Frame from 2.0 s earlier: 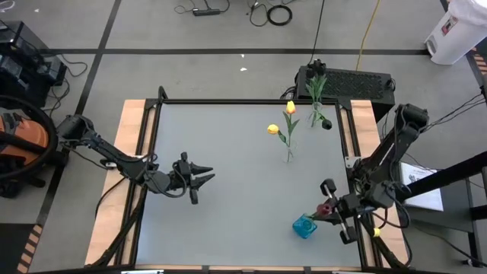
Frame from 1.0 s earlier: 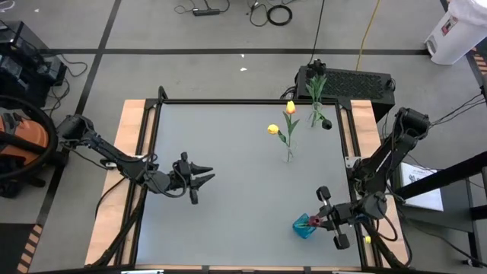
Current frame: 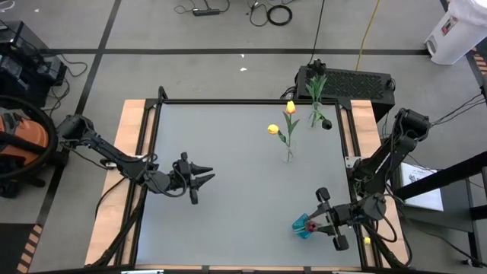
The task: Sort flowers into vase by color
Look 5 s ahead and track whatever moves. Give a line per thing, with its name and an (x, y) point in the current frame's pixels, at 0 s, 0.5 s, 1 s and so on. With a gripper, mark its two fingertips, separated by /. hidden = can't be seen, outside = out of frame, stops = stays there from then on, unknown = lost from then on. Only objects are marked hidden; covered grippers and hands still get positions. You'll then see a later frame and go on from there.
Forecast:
dark red tulip: (308, 228) (307, 238) stops
robot's left gripper: (213, 170)/(215, 175) (213, 170)/(215, 175) (213, 170)/(215, 175) (213, 169)/(215, 175) (201, 151)/(204, 157) (184, 141)/(188, 146) (186, 151)/(189, 156) (192, 172)/(193, 178) (193, 183)/(192, 189) (188, 200)/(185, 206) (182, 207)/(179, 212)
robot's right gripper: (307, 231)/(304, 222) (311, 235)/(305, 218) (331, 237)/(321, 219) (335, 217)/(330, 198) (339, 189)/(336, 170) (343, 167)/(340, 150) (338, 180)/(335, 162) (332, 192)/(327, 176) (345, 217)/(334, 203) (354, 227)/(341, 216) (344, 220)/(333, 207)

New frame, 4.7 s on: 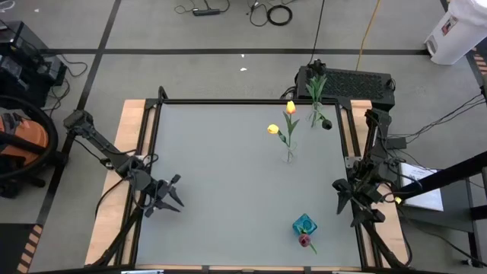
robot's right gripper: (352, 226)/(340, 215) (344, 220)/(333, 207) stops

